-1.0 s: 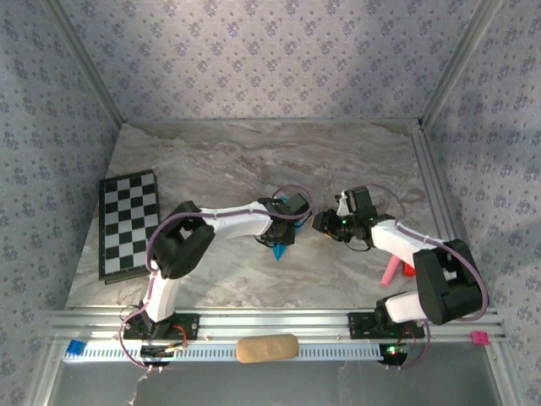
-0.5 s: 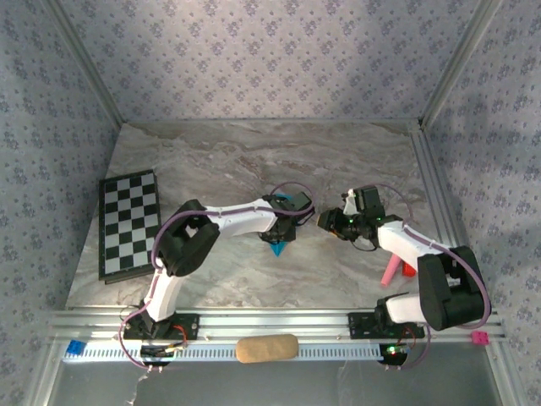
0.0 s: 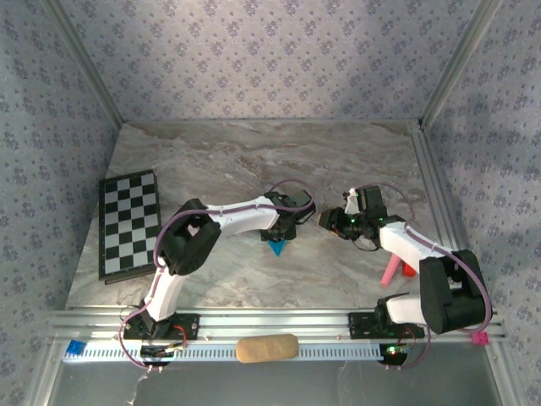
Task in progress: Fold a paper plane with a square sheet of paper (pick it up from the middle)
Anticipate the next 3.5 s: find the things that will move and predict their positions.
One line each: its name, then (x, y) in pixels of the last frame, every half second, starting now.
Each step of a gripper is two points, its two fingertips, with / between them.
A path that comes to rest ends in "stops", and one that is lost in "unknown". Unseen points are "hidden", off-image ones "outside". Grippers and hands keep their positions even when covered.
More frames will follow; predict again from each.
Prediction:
robot's left gripper: (269, 235)/(283, 234) (269, 229)/(286, 227) (246, 211)/(271, 209) (155, 208)/(186, 200) (152, 207)/(182, 205) (154, 198)/(182, 195) stops
robot's right gripper: (319, 222)/(326, 226) (319, 223)/(326, 228) (334, 206)/(349, 210) (370, 203)/(400, 208) (356, 198)/(383, 197) (359, 196)/(387, 196) stops

